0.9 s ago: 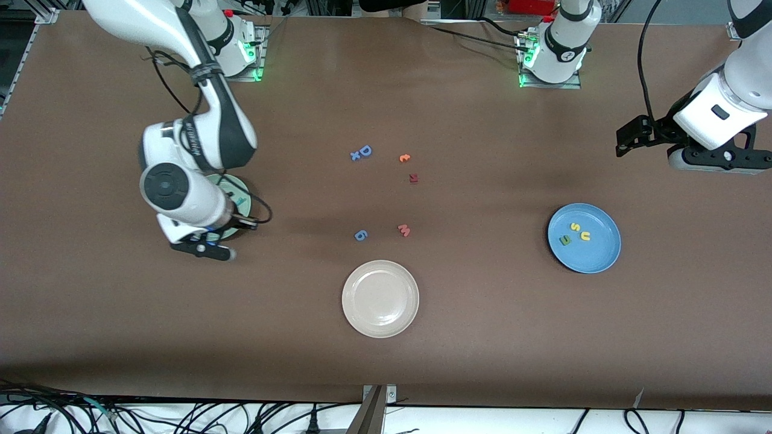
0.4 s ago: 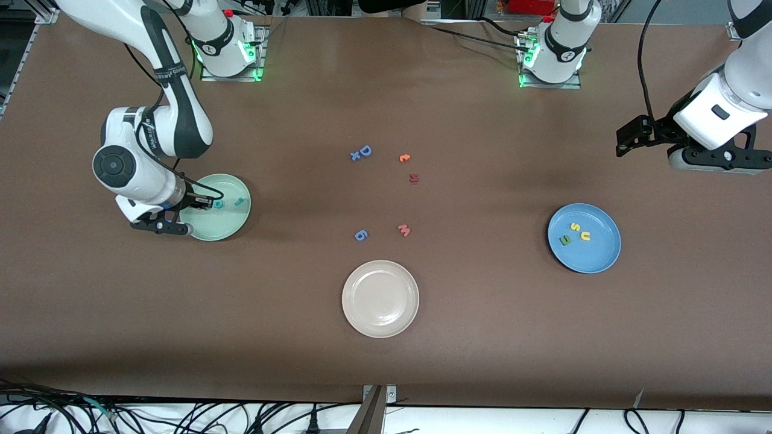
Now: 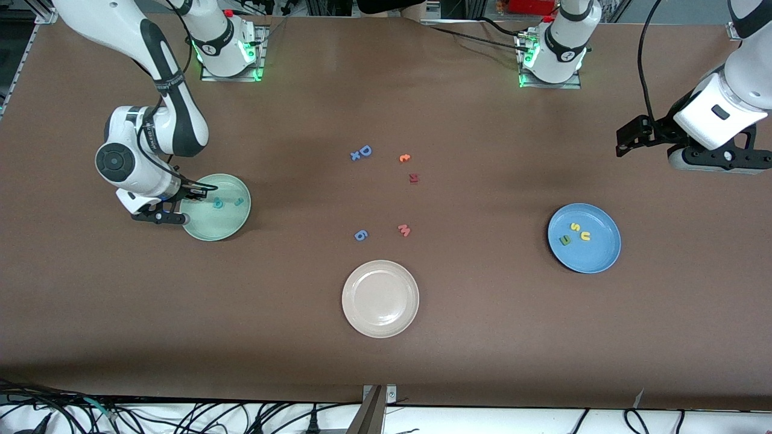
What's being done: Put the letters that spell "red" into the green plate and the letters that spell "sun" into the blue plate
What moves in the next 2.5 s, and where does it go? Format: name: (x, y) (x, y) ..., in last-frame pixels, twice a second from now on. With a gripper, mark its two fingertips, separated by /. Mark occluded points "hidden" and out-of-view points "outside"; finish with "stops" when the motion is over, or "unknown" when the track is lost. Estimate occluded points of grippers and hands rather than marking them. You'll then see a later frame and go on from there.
robot's right gripper: (189, 197)/(200, 198) (178, 199)/(205, 202) (154, 194)/(189, 198) (109, 192)/(149, 197) (73, 186)/(118, 192) (65, 185)/(108, 190)

